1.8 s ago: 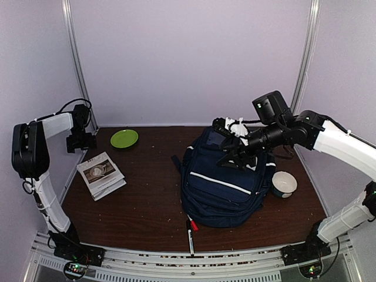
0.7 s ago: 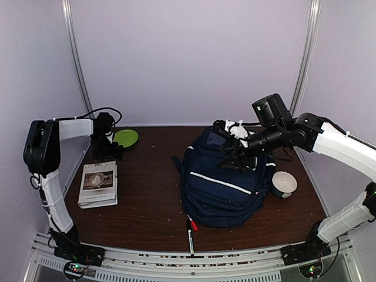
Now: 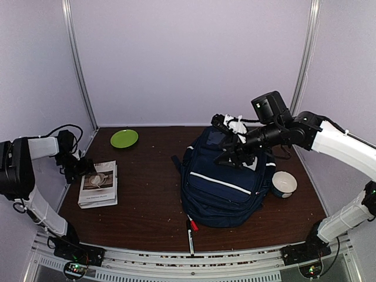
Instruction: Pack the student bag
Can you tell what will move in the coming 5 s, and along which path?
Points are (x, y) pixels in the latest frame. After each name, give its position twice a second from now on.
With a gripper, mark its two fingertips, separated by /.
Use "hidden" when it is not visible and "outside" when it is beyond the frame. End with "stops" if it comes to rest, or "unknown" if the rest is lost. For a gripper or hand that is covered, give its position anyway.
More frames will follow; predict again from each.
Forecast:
white book with coffee cup cover: (99, 184) (121, 182) (137, 182) (137, 182) (138, 180) (141, 175) (145, 170) (149, 168) (153, 168) (158, 164) (160, 156)
left gripper: (96, 172)/(88, 175) (118, 173)/(109, 179) (133, 179)/(123, 184) (134, 178)/(124, 184) (136, 179)/(125, 184) (136, 175)/(126, 185) (137, 171)/(127, 185) (141, 168)/(130, 187) (145, 168)/(133, 187) (146, 165)/(136, 180) (146, 154)/(138, 166)
right gripper: (214, 161)/(220, 164) (179, 158)/(185, 161) (162, 176)/(166, 179) (153, 188)/(158, 190) (152, 191)/(158, 196) (154, 184)/(161, 188) (157, 176)/(164, 180) (160, 171)/(167, 176) (167, 175)/(173, 179) (175, 173)/(180, 177) (191, 169)/(196, 173)

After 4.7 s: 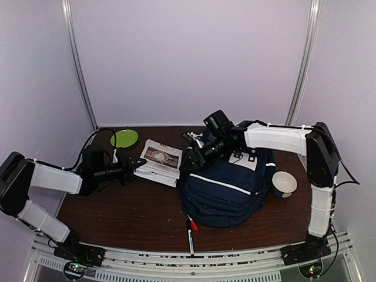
white book with coffee cup cover: (160, 163) (160, 150) (160, 138) (160, 144) (160, 161) (156, 173) (153, 179) (153, 180) (156, 174) (169, 196) (196, 190)
left gripper: (147, 161)/(137, 175) (146, 149)/(138, 159) (145, 136)/(139, 144) (142, 142)/(138, 147) (140, 158)/(136, 162) (136, 170)/(132, 174) (135, 175)/(131, 178) (134, 176)/(130, 179) (131, 177)/(128, 181) (138, 194)/(134, 196) (170, 186)/(166, 189)
right gripper: (179, 169)/(183, 172) (202, 170)/(207, 173) (224, 170)/(230, 174) (234, 184)/(241, 186) (236, 188)/(243, 191) (234, 202)/(242, 204) (221, 213)/(227, 215) (219, 209)/(225, 211) (230, 160)/(236, 163) (230, 136)/(236, 140) (233, 135)/(238, 138)

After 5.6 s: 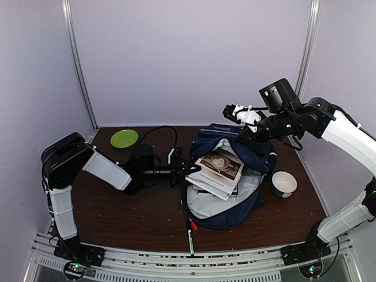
white book with coffee cup cover: (216, 173) (219, 165) (217, 166) (216, 167) hidden hidden hidden hidden hidden hidden hidden
navy blue backpack: (228, 176) (228, 175) (228, 176) (227, 176) (226, 175) (226, 175) (228, 175) (229, 176) (228, 177) (225, 176) (220, 173)
left gripper: (201, 168)/(196, 174) (209, 156)/(203, 162) (203, 161)/(195, 169) (176, 174)/(172, 176) (169, 183)/(166, 186) (179, 179)/(176, 183) (186, 177)/(184, 181) (184, 178)/(181, 182) (179, 182)/(175, 185) (184, 187)/(181, 190) (189, 193)/(185, 196)
right gripper: (237, 139)/(241, 142) (236, 138)/(241, 142) (239, 146)/(244, 149) (238, 172)/(243, 175) (238, 202)/(244, 205) (241, 195)/(248, 197) (246, 182)/(253, 186) (262, 166)/(268, 170) (266, 156)/(272, 160) (254, 152)/(259, 155) (237, 144)/(242, 148)

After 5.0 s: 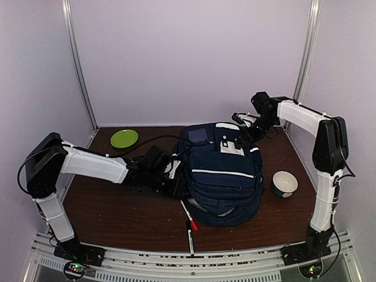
left gripper: (189, 194)/(186, 197) (173, 199)/(168, 203) (169, 181)/(166, 185) (166, 174)/(162, 178) (162, 176)/(159, 180) (163, 177)/(160, 181) (167, 175)/(163, 179) (176, 169)/(174, 173) (177, 170)/(175, 174) (173, 171)/(171, 175) (172, 172)/(168, 178)
right gripper: (236, 144)/(241, 147) (255, 134)/(261, 138) (234, 181)/(240, 184) (199, 213)/(205, 216) (193, 213)/(198, 216) (189, 214)/(194, 216) (190, 188)/(195, 191) (192, 166)/(198, 169) (191, 184)/(197, 187) (200, 191)/(207, 194) (219, 177)/(226, 180)

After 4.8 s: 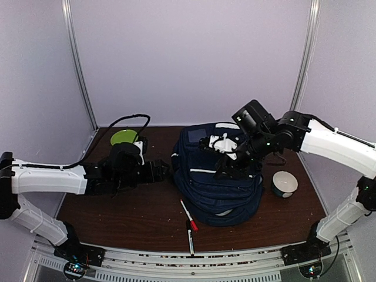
navy blue backpack: (219, 173) (219, 173) (219, 173) (219, 173) (219, 173) (219, 173) (217, 174) (213, 175) (209, 177) stops
left gripper: (171, 169)/(169, 173) (173, 176)/(168, 183) (175, 178)/(170, 184) (176, 180)/(170, 186) (173, 178)/(168, 184) (176, 179)/(172, 185) (176, 182)/(173, 186) (171, 184)/(169, 188) (167, 186)/(165, 190) stops
right gripper: (214, 176)/(220, 179) (226, 179)/(232, 182) (225, 181)/(231, 184) (224, 181)/(231, 183) (222, 178)/(229, 181) (222, 178)/(228, 180) (218, 180)/(225, 183) (212, 183)/(219, 186) (206, 187)/(213, 189) (204, 188)/(210, 190) (205, 191)/(212, 193)

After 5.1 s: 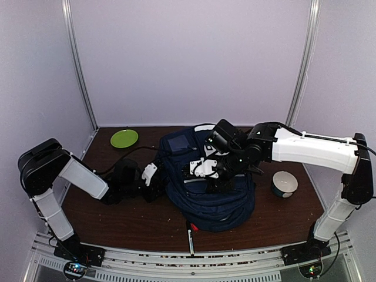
navy blue backpack: (207, 177) (207, 177) (204, 178) (198, 180) (192, 179) (190, 178) (195, 176) stops
left gripper: (166, 189)/(163, 192) (165, 188)/(162, 191) (161, 190)/(158, 193) (159, 198)/(157, 201) (172, 214)/(169, 217) (189, 222)/(187, 224) (221, 216)/(219, 219) (207, 211)/(203, 215) (192, 213)/(188, 217) (191, 215)/(188, 218) (193, 219)/(188, 225)
right gripper: (206, 191)/(212, 193) (206, 191)/(212, 193) (202, 188)/(208, 190) (189, 184)/(195, 187) (181, 180)/(186, 183) (183, 174)/(189, 177) (231, 169)/(238, 172) (245, 197)/(253, 200) (232, 218)/(238, 221) (223, 216)/(229, 219) (224, 211)/(230, 214)

